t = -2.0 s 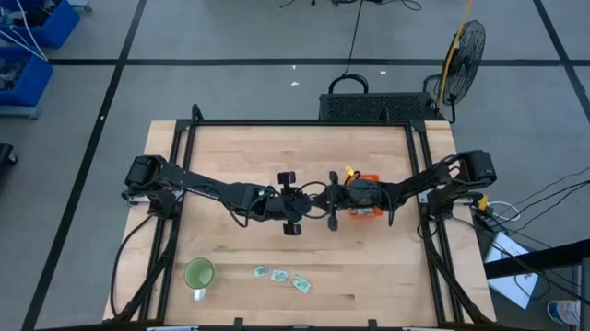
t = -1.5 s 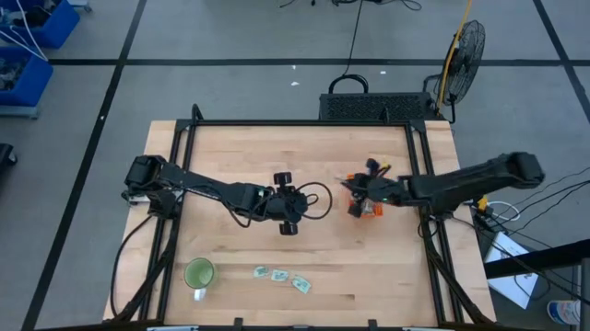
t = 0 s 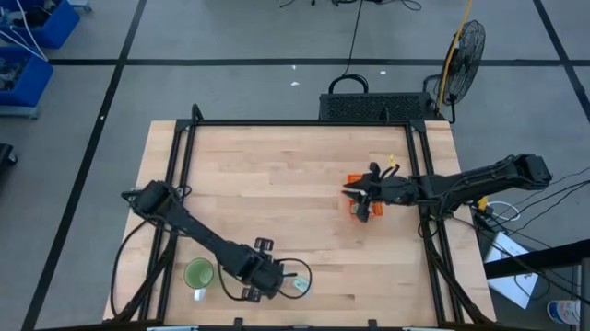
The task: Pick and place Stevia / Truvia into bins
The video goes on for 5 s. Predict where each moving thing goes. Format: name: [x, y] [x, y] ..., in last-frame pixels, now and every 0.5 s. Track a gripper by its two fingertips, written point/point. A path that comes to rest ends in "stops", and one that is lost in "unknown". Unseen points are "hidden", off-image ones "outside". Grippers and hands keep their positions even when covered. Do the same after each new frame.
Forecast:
green sweetener packet: hidden hidden hidden hidden [310, 193] hidden hidden hidden hidden [357, 185] [355, 186]
robot's left gripper: [268, 266]/[265, 275] [266, 265]/[265, 268] [271, 253]/[271, 253] [295, 204]/[295, 204] [310, 185]/[310, 185] [313, 183]/[313, 184] [319, 188]/[320, 189] [317, 188]/[317, 189] [291, 184]/[291, 185] [280, 219]/[280, 221] [282, 254]/[280, 263]
robot's right gripper: [342, 190]/[344, 185] [340, 191]/[341, 186] [338, 191]/[340, 186] [317, 195]/[318, 189] [312, 191]/[314, 185] [312, 190]/[314, 185] [313, 188]/[313, 186] [315, 186]/[315, 186] [359, 185]/[359, 185] [362, 189]/[364, 186] [346, 184]/[349, 179]

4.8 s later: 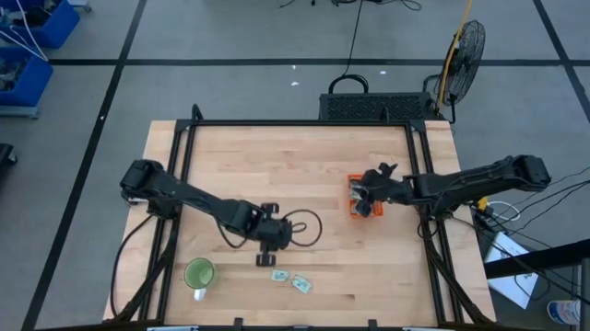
green sweetener packet: [279, 275] hidden hidden hidden hidden [306, 198] [308, 195] [307, 195] [313, 194] [315, 193] [319, 190]
robot's left gripper: [280, 233]/[279, 242] [275, 270]/[273, 277] [275, 270]/[274, 275] [280, 261]/[279, 261] [289, 216]/[289, 216] [300, 200]/[300, 200] [301, 197]/[301, 197] [298, 197]/[298, 197] [308, 196]/[308, 196] [309, 195]/[309, 195] [303, 195]/[304, 203]
robot's right gripper: [353, 188]/[356, 183] [345, 187]/[347, 182] [344, 188]/[347, 183] [344, 188]/[347, 183] [326, 191]/[328, 186] [316, 192]/[318, 189] [313, 194]/[315, 191] [313, 194]/[314, 191] [313, 194]/[314, 191] [314, 193]/[314, 192] [317, 190]/[317, 190]

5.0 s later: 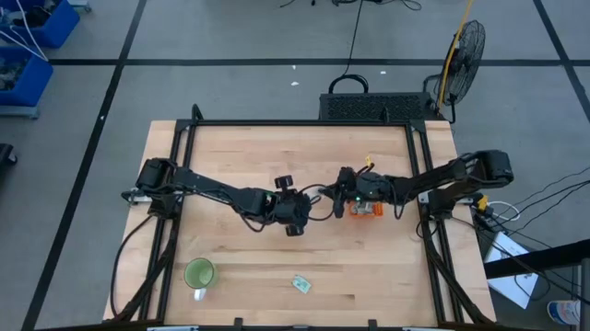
green sweetener packet: [319, 190] [342, 188] [360, 187] hidden hidden hidden hidden hidden hidden hidden hidden
green sweetener packet: [301, 284] [301, 284] [301, 284] [301, 284] [301, 284] [302, 284] hidden hidden [319, 195] stops
robot's left gripper: [303, 195]/[304, 203] [299, 234]/[298, 243] [302, 254]/[301, 264] [298, 271]/[294, 280] [298, 278]/[295, 284] [300, 274]/[300, 274] [305, 229]/[305, 229] [314, 200]/[314, 200] [312, 193]/[312, 193] [311, 189]/[311, 189] [322, 196]/[322, 196]
robot's right gripper: [317, 190]/[317, 190] [358, 180]/[358, 180] [362, 184]/[363, 183] [358, 189]/[362, 184] [350, 187]/[354, 181] [347, 185]/[351, 180] [335, 198]/[337, 193] [327, 196]/[329, 192] stops

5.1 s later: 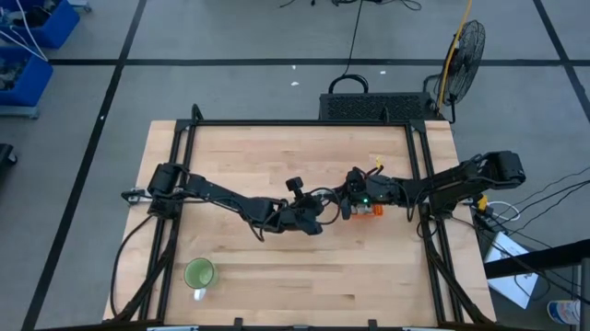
green sweetener packet: [323, 193] [324, 193] [346, 188] [365, 192] stops
robot's left gripper: [322, 195]/[322, 195] [322, 191]/[322, 192] [316, 191]/[317, 194] [299, 181]/[300, 184] [280, 175]/[281, 178] [224, 153]/[226, 155] [227, 173]/[229, 176] [217, 174]/[218, 176] [231, 189]/[231, 191] stops
robot's right gripper: [323, 195]/[324, 192] [325, 194]/[325, 194] [345, 185]/[345, 185] [365, 185]/[366, 184] [359, 186]/[362, 183] [365, 195]/[365, 192] [369, 197]/[369, 194] [382, 202]/[381, 198] [375, 207]/[374, 204] [374, 215]/[372, 211] [373, 215]/[372, 212]

